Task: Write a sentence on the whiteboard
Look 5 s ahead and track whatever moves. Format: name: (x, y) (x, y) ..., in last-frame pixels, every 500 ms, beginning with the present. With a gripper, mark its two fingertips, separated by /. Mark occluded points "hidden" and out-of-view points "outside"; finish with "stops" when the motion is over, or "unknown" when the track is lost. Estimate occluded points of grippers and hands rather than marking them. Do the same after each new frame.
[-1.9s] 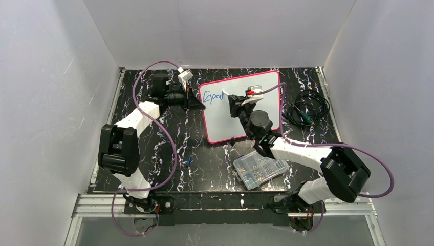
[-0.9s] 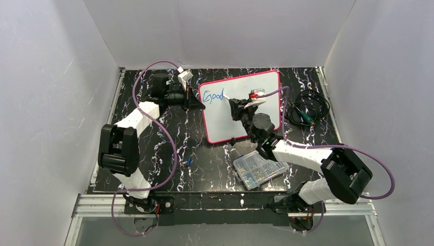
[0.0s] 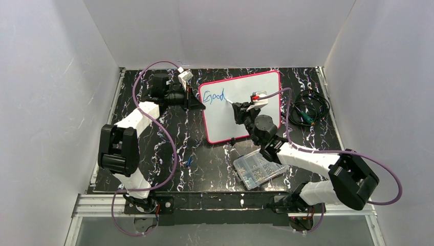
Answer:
white marker pen: (233, 104) (240, 100) (245, 97) (243, 96) (244, 96) (244, 95) (244, 94) (245, 94) (246, 94) (247, 98) (248, 100)
robot's right gripper: (234, 103)/(236, 103) (240, 100)/(242, 100) (245, 95)/(247, 95) (243, 95)/(245, 95) (246, 95)/(248, 95) (245, 93)/(247, 92) (244, 95)/(246, 94) (247, 99)/(249, 99) (248, 92)/(250, 92) (248, 95)/(250, 95) (249, 100)/(251, 99)

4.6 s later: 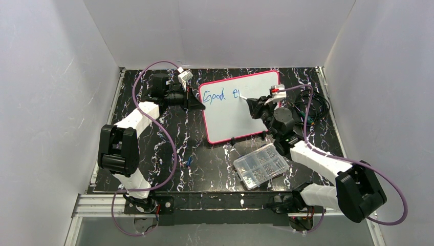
white marker pen: (248, 100) (248, 100) (249, 95) (250, 99) (252, 98) (251, 97) (255, 96) (253, 94) (252, 97) (254, 99) (256, 95)
robot's right gripper: (249, 99)/(250, 98) (248, 98)/(250, 98) (251, 93)/(253, 93) (252, 99)/(254, 99) (254, 97)/(256, 97) (253, 96)/(255, 96) (256, 95)/(258, 95) (255, 93)/(257, 93) (253, 95)/(255, 95) (256, 99)/(258, 99) (258, 94)/(260, 94)

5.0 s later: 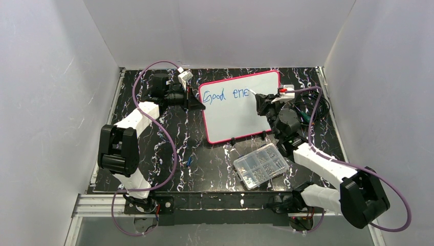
white marker pen: (256, 95) (256, 92) (257, 96) (256, 95) (254, 91) (256, 95) (257, 97) (257, 95) (259, 93) (259, 94) (265, 91)
robot's right gripper: (258, 94)/(260, 94) (257, 91)/(259, 91) (259, 97)/(261, 97) (259, 96)/(261, 96) (255, 90)/(257, 90) (259, 93)/(261, 94) (259, 96)/(261, 97) (259, 93)/(261, 93) (261, 92)/(263, 92) (260, 93)/(263, 93) (267, 90)/(269, 91)

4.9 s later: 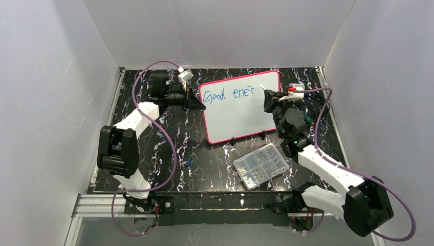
white marker pen: (265, 90) (264, 93) (262, 93) (261, 96) (261, 96) (262, 96) (262, 99) (261, 97) (262, 93) (264, 91) (265, 94)
robot's right gripper: (267, 90)/(269, 90) (265, 92)/(267, 92) (263, 93)/(265, 93) (261, 94)/(263, 94) (263, 96)/(265, 96) (263, 92)/(265, 92) (264, 99)/(266, 99) (260, 102)/(262, 102) (264, 90)/(266, 90) (266, 90)/(268, 90) (267, 93)/(269, 93)

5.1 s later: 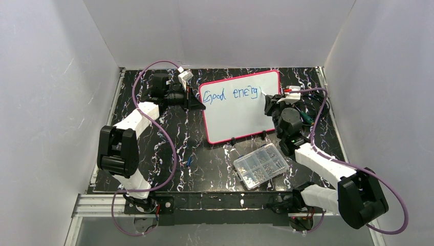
white marker pen: (266, 96) (267, 95) (274, 92) (271, 93) (269, 91) (268, 96) (267, 100) (252, 107) (230, 116) (223, 114) (219, 112)
robot's right gripper: (268, 95)/(270, 95) (269, 94)/(271, 94) (275, 92)/(278, 92) (273, 92)/(275, 92) (271, 89)/(273, 89) (270, 94)/(272, 95) (267, 100)/(269, 100) (263, 102)/(265, 102) (230, 115)/(232, 114) (222, 113)/(224, 113) (220, 110)/(222, 110)

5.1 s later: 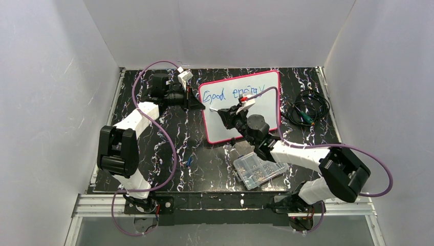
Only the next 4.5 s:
white marker pen: (218, 111) (220, 123) (220, 125) (215, 122) (216, 120) (220, 116) (222, 113) (222, 113) (222, 124) (225, 121)
robot's right gripper: (219, 110)/(221, 109) (220, 122)/(222, 121) (219, 124)/(221, 124) (215, 121)/(217, 120) (218, 118)/(220, 118) (221, 115)/(223, 114) (223, 113)/(225, 112) (223, 112)/(225, 111) (222, 123)/(224, 122) (226, 119)/(228, 119)

